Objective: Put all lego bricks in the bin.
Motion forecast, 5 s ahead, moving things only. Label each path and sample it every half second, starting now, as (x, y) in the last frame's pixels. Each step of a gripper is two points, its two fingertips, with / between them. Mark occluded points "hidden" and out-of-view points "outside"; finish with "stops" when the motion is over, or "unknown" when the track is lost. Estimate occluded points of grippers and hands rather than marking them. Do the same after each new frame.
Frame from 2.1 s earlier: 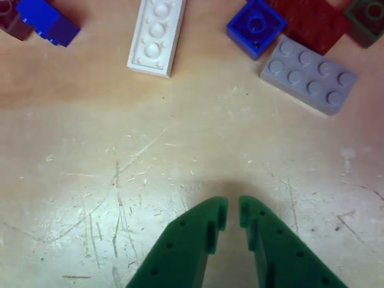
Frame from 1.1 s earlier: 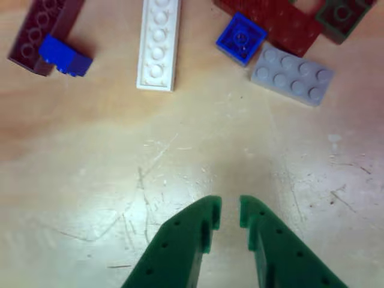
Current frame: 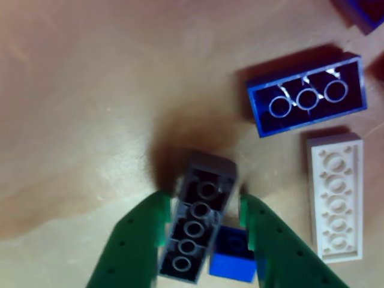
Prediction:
dark gray 2x6 brick: (198, 217) (218, 225) (217, 224) (307, 74) hidden hidden hidden hidden hidden (275, 130) hidden
blue 2x2 brick: (233, 254) hidden hidden hidden (239, 104) (197, 151) (195, 179) (216, 184) (221, 184) (221, 184) hidden
white 2x6 brick: (336, 198) (294, 190) hidden hidden (271, 23) (228, 56) (240, 89) (251, 113) (267, 132) hidden hidden
blue 2x4 brick: (307, 95) (236, 137) hidden hidden hidden hidden (156, 0) (212, 0) (234, 67) hidden hidden
blue 2x4 brick: (367, 6) (257, 64) hidden (133, 278) hidden hidden hidden hidden (269, 26) hidden hidden
black 2x4 brick: hidden (308, 59) hidden (158, 273) hidden hidden hidden hidden (313, 26) hidden hidden
blue 2x2 brick: hidden (350, 173) hidden hidden (349, 9) (324, 38) (336, 89) (346, 128) (329, 135) hidden hidden
light gray 2x4 brick: hidden (383, 180) hidden hidden (381, 27) (378, 61) (381, 120) (379, 168) (368, 156) hidden hidden
brown 2x6 brick: hidden (354, 143) hidden hidden hidden (366, 6) (361, 44) (367, 77) (345, 106) hidden hidden
gray 2x4 brick: hidden (310, 102) hidden (175, 286) hidden hidden (312, 2) (343, 8) (314, 55) hidden hidden
red 2x4 brick: hidden (375, 78) hidden (211, 268) hidden hidden hidden hidden (367, 56) hidden hidden
green 1x3 brick: hidden (353, 116) hidden hidden hidden hidden (373, 7) hidden (338, 86) hidden hidden
small red brick: hidden (313, 13) hidden (151, 243) hidden hidden hidden hidden (324, 0) (142, 225) (158, 164)
small blue brick: hidden (349, 25) hidden (175, 245) hidden hidden hidden hidden (352, 7) (162, 230) (178, 172)
small black brick: hidden (341, 65) hidden (185, 269) hidden hidden hidden hidden (337, 41) hidden hidden
green gripper: (165, 193)/(244, 197) (190, 194)/(245, 197) (188, 194)/(245, 197) (118, 195)/(243, 197) (133, 194)/(243, 197) (151, 193)/(243, 197) (171, 193)/(243, 197) (196, 195)/(243, 197) (202, 195)/(244, 197) (202, 195)/(244, 197) (151, 196)/(243, 197)

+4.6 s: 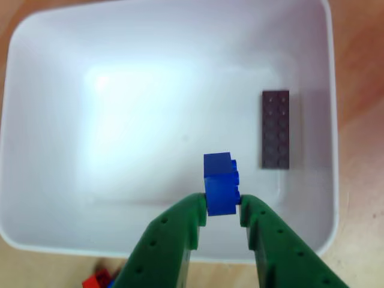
dark gray 2x6 brick: (275, 130) hidden hidden hidden hidden hidden (265, 198) (286, 214) hidden hidden hidden
blue 2x2 brick: (221, 184) hidden hidden hidden hidden hidden (188, 178) (179, 200) hidden hidden hidden
white 2x6 brick: hidden (193, 200) (187, 163) (200, 184) (214, 229) (217, 233) (216, 231) (230, 194) hidden hidden hidden
blue 2x4 brick: hidden (155, 164) (131, 99) (165, 99) (201, 131) hidden hidden hidden (185, 102) (182, 158) (217, 247)
blue 2x4 brick: hidden (169, 113) hidden (298, 62) (316, 63) (264, 150) hidden hidden (194, 23) (141, 48) (150, 142)
black 2x4 brick: hidden (200, 109) hidden (351, 105) (367, 113) (300, 160) hidden hidden (240, 13) (192, 19) (199, 102)
blue 2x2 brick: hidden (235, 192) (256, 164) hidden hidden (313, 260) hidden hidden (306, 125) (361, 126) (372, 201)
light gray 2x4 brick: hidden (273, 197) (309, 179) (344, 237) hidden (350, 275) hidden hidden (344, 136) hidden hidden
brown 2x6 brick: hidden (241, 170) (272, 132) (305, 179) (328, 243) (327, 243) hidden hidden (320, 92) (355, 75) (357, 153)
green 2x2 brick: hidden (282, 154) (340, 119) (379, 184) hidden (362, 227) hidden hidden (362, 74) hidden hidden
light gray 2x2 brick: hidden (285, 133) hidden hidden hidden (367, 207) hidden hidden (368, 46) hidden hidden
gray 2x4 brick: hidden (204, 139) (227, 73) (283, 104) (323, 165) (291, 195) hidden hidden (252, 54) (243, 59) (247, 149)
red 2x4 brick: hidden (252, 121) (315, 59) (370, 115) (379, 198) (342, 193) hidden hidden (324, 31) hidden (322, 47)
green 1x3 brick: hidden (235, 150) (273, 100) (319, 144) (346, 215) (320, 218) hidden hidden (301, 63) (323, 41) (325, 122)
small red brick: (97, 281) (173, 135) hidden (380, 54) hidden (287, 143) hidden hidden hidden hidden (155, 38)
small blue brick: (114, 286) (194, 144) hidden hidden hidden (308, 154) hidden hidden hidden hidden (213, 21)
small black brick: hidden (223, 112) hidden (373, 139) hidden (304, 179) hidden hidden (286, 21) hidden (254, 72)
green gripper: (202, 195)/(244, 197) (139, 196)/(243, 198) (116, 195)/(243, 197) (120, 194)/(243, 197) (169, 194)/(243, 197) (189, 194)/(244, 197) (190, 193)/(244, 196) (67, 202)/(243, 196) (113, 195)/(243, 197) (125, 194)/(243, 196) (190, 193)/(244, 197)

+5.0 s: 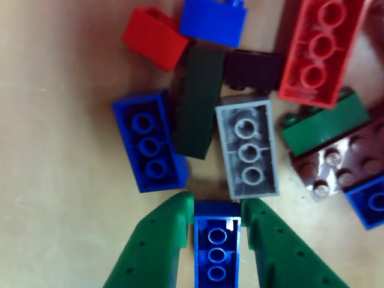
dark gray 2x6 brick: hidden hidden (283, 221) hidden hidden hidden hidden (262, 189) hidden hidden hidden
blue 2x2 brick: hidden hidden (179, 223) (288, 62) hidden hidden hidden (156, 193) hidden hidden hidden
white 2x6 brick: hidden hidden (229, 204) (341, 43) hidden hidden hidden (204, 171) hidden hidden hidden
blue 2x4 brick: (217, 247) (217, 248) (223, 236) (311, 77) hidden hidden hidden (176, 209) hidden hidden hidden
blue 2x4 brick: (150, 142) (265, 194) hidden (208, 201) (183, 112) (183, 154) (184, 196) (209, 190) (372, 3) hidden hidden
black 2x4 brick: (199, 102) (290, 183) hidden (250, 190) (249, 90) (241, 130) (233, 169) (236, 172) hidden hidden hidden
blue 2x2 brick: (372, 201) (367, 253) hidden hidden (349, 206) hidden hidden hidden (255, 193) (119, 209) (105, 249)
light gray 2x4 brick: hidden hidden hidden hidden (383, 203) hidden hidden hidden (294, 207) (178, 218) (177, 256)
brown 2x6 brick: (357, 153) (365, 226) hidden hidden (360, 167) hidden hidden hidden (271, 176) (139, 178) (127, 208)
green 2x2 brick: hidden (383, 193) hidden (355, 286) hidden hidden hidden hidden (308, 161) (191, 152) (191, 177)
light gray 2x2 brick: hidden (379, 174) hidden (347, 268) hidden hidden hidden hidden (315, 141) (200, 123) (201, 141)
gray 2x4 brick: (247, 149) (307, 211) hidden hidden (272, 132) hidden hidden hidden (280, 91) (139, 41) (119, 40)
red 2x4 brick: (322, 47) (347, 173) hidden (331, 179) (360, 65) hidden hidden hidden (291, 128) (161, 103) (152, 116)
green 1x3 brick: (325, 122) (347, 209) hidden hidden (335, 131) hidden hidden hidden (273, 158) (140, 148) (127, 174)
small red brick: (155, 38) (278, 154) hidden (242, 145) (242, 11) hidden hidden hidden (231, 68) (56, 9) (22, 7)
small blue brick: (213, 21) (303, 154) hidden hidden (301, 12) hidden hidden hidden (277, 51) hidden hidden
small black brick: (254, 72) (313, 178) hidden hidden (303, 67) hidden hidden hidden (305, 70) (181, 10) (173, 4)
green gripper: (190, 193)/(244, 197) (191, 194)/(244, 197) (78, 199)/(243, 196) (75, 201)/(243, 197) (105, 196)/(244, 197) (125, 194)/(245, 197) (144, 193)/(247, 196) (82, 199)/(243, 197) (25, 213)/(243, 197) (0, 234)/(243, 197) (0, 228)/(243, 196)

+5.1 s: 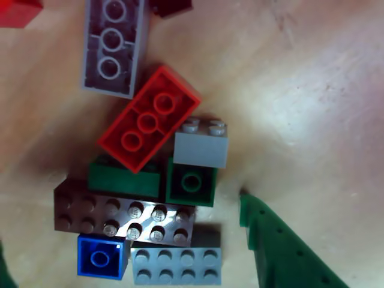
blue 2x2 brick: (103, 257) (126, 245) (150, 233) (136, 149) (169, 155) (201, 145) (159, 143) (147, 136) (185, 185) (210, 215) (230, 194)
light gray 2x4 brick: (176, 264) (195, 248) (214, 233) (191, 156) (218, 189) (247, 188) (236, 164) (229, 114) (268, 166) (274, 175) hidden
brown 2x6 brick: (124, 214) (167, 200) (210, 186) (209, 116) (266, 163) (301, 166) (270, 136) (242, 66) (277, 115) (284, 124) hidden
green 2x2 brick: (191, 182) (209, 166) (227, 149) (209, 82) (297, 138) (344, 151) (294, 104) (234, 20) (262, 69) (270, 76) (255, 134)
light gray 2x2 brick: (201, 144) (223, 130) (245, 115) (227, 52) (319, 116) hidden (362, 130) hidden (304, 19) (313, 26) (287, 92)
gray 2x4 brick: (115, 40) (132, 35) (149, 31) (150, 2) (294, 7) hidden (354, 11) hidden (158, 2) (154, 11) (155, 82)
red 2x4 brick: (150, 119) (169, 107) (189, 94) (183, 31) (308, 74) (367, 89) (334, 73) hidden (220, 14) (231, 14) (222, 81)
green 1x3 brick: (124, 179) (143, 164) (163, 150) (155, 77) (244, 98) (299, 99) (241, 76) (169, 31) (197, 88) (202, 89) (197, 143)
small red brick: (15, 7) (31, 6) (47, 5) hidden hidden hidden hidden hidden hidden (59, 3) (83, 71)
small black brick: (172, 3) (188, 1) (205, 0) hidden (364, 3) hidden hidden hidden hidden hidden hidden
green gripper: (0, 227)/(243, 196) (76, 210)/(243, 196) (152, 193)/(243, 197) (65, 203)/(243, 198) (58, 205)/(243, 197) (101, 197)/(243, 197) (93, 198)/(243, 197) (111, 195)/(243, 197) (140, 193)/(243, 197) (177, 193)/(244, 197) (148, 198)/(244, 197)

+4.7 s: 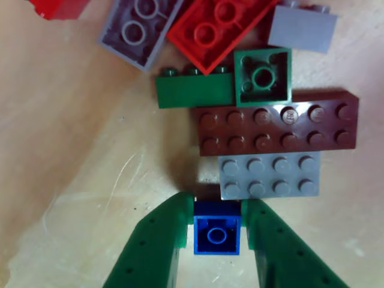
dark gray 2x6 brick: hidden hidden (314, 104) hidden hidden hidden hidden hidden (358, 68) hidden hidden
blue 2x2 brick: hidden hidden (187, 82) hidden hidden hidden hidden hidden (236, 19) hidden hidden
white 2x6 brick: hidden hidden (253, 85) hidden hidden hidden hidden hidden (301, 36) hidden (373, 3)
blue 2x4 brick: hidden hidden (200, 115) hidden hidden hidden hidden hidden (242, 55) hidden hidden
blue 2x4 brick: hidden hidden (230, 146) hidden hidden hidden hidden hidden (263, 94) hidden hidden
black 2x4 brick: hidden hidden (276, 60) hidden hidden hidden hidden hidden (329, 18) hidden hidden
blue 2x2 brick: (217, 228) (239, 171) (260, 113) hidden hidden hidden hidden hidden (326, 58) hidden hidden
light gray 2x4 brick: (269, 175) hidden hidden hidden (141, 208) (203, 215) (244, 166) (286, 117) (311, 87) hidden hidden
brown 2x6 brick: (278, 125) hidden hidden hidden (143, 162) (179, 177) (202, 204) (226, 231) (239, 183) (195, 133) (101, 194)
green 2x2 brick: (263, 77) (250, 172) (237, 266) (178, 199) (133, 116) (181, 132) (206, 166) (230, 200) (247, 146) (224, 63) (146, 107)
light gray 2x2 brick: (302, 28) (276, 135) (249, 243) (201, 169) (169, 77) (217, 96) (233, 137) (249, 177) (272, 123) (266, 42) (190, 93)
gray 2x4 brick: (144, 15) (163, 126) (182, 237) (100, 143) (26, 31) (80, 56) (125, 107) (170, 158) (184, 114) (155, 9) (104, 23)
red 2x4 brick: (224, 14) (221, 125) (218, 236) (152, 152) (100, 47) (156, 67) (185, 115) (213, 163) (226, 116) (209, 23) (154, 55)
green 1x3 brick: (195, 89) (198, 179) (200, 269) (127, 198) (66, 112) (120, 127) (156, 163) (192, 199) (206, 145) (168, 52) (94, 82)
small red brick: (59, 3) (99, 116) (140, 230) hidden hidden (17, 27) (73, 84) (128, 142) (161, 176) hidden hidden
small blue brick: hidden hidden (181, 226) hidden hidden hidden hidden hidden (199, 152) hidden (129, 0)
small black brick: hidden hidden (211, 229) hidden hidden (162, 16) (187, 72) (212, 128) (227, 162) hidden (176, 14)
green gripper: (190, 194)/(245, 197) (120, 201)/(244, 197) (51, 207)/(243, 197) (54, 205)/(243, 197) (85, 199)/(243, 196) (133, 194)/(245, 196) (86, 203)/(244, 196) (40, 211)/(244, 197) (8, 217)/(243, 196) (2, 223)/(243, 196) (36, 212)/(243, 196)

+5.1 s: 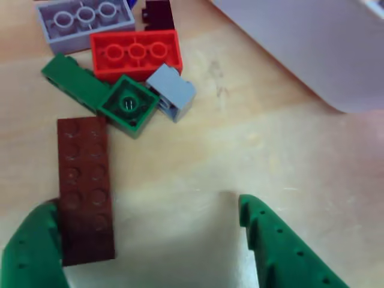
dark gray 2x6 brick: hidden hidden (335, 235) hidden hidden hidden (314, 91) (304, 65) (312, 67) (309, 86) (317, 102)
blue 2x2 brick: hidden hidden (239, 176) hidden hidden hidden (200, 5) hidden hidden hidden (177, 0)
white 2x6 brick: (373, 3) hidden (287, 201) hidden hidden hidden (259, 48) (244, 27) (243, 24) (241, 33) (253, 44)
blue 2x4 brick: hidden hidden (238, 203) hidden hidden hidden (188, 33) (169, 10) (161, 14) (154, 24) (168, 31)
blue 2x4 brick: hidden hidden (247, 241) hidden hidden hidden (196, 66) (176, 41) (173, 49) (170, 69) (185, 78)
black 2x4 brick: hidden hidden (312, 188) hidden hidden hidden (295, 39) (281, 14) (283, 9) (282, 18) (294, 33)
blue 2x2 brick: hidden hidden (308, 218) hidden hidden hidden (281, 72) (267, 49) (273, 45) (270, 59) (282, 74)
light gray 2x4 brick: hidden hidden (294, 243) hidden hidden hidden (242, 93) (227, 65) (228, 73) (228, 97) (241, 110)
brown 2x6 brick: (86, 191) (216, 191) (217, 191) hidden hidden hidden (325, 48) (312, 22) (319, 13) (318, 25) (332, 44)
green 2x2 brick: (128, 106) (268, 106) hidden hidden (202, 40) (143, 52) (169, 180) (155, 163) (164, 181) (157, 202) (177, 223)
light gray 2x2 brick: (171, 92) (298, 83) hidden hidden (215, 9) hidden (192, 154) (181, 139) (211, 172) (199, 190) (218, 209)
gray 2x4 brick: (86, 24) (135, 47) hidden hidden (65, 40) hidden (23, 142) (4, 125) (2, 148) hidden hidden
red 2x4 brick: (136, 55) (183, 76) hidden hidden (115, 47) (32, 55) (72, 163) (48, 151) (28, 183) (13, 203) (9, 214)
green 1x3 brick: (76, 82) (129, 107) hidden hidden (91, 92) (7, 115) (22, 202) (6, 197) (1, 239) hidden hidden
small red brick: hidden (91, 12) hidden hidden (12, 19) hidden (0, 119) hidden hidden hidden hidden
small blue brick: (129, 0) (170, 9) (179, 279) hidden hidden hidden (58, 95) (32, 80) (12, 103) (3, 120) (3, 123)
small black brick: (158, 15) (200, 37) hidden hidden (114, 6) hidden (90, 122) (67, 108) (49, 133) (33, 152) (30, 161)
green gripper: (55, 202)/(243, 196) (190, 193)/(243, 196) (191, 194)/(243, 197) (149, 195)/(243, 197) (107, 197)/(243, 197) (92, 197)/(243, 195) (89, 196)/(243, 196) (105, 195)/(243, 196) (123, 193)/(243, 196) (114, 194)/(243, 196) (144, 192)/(243, 196)

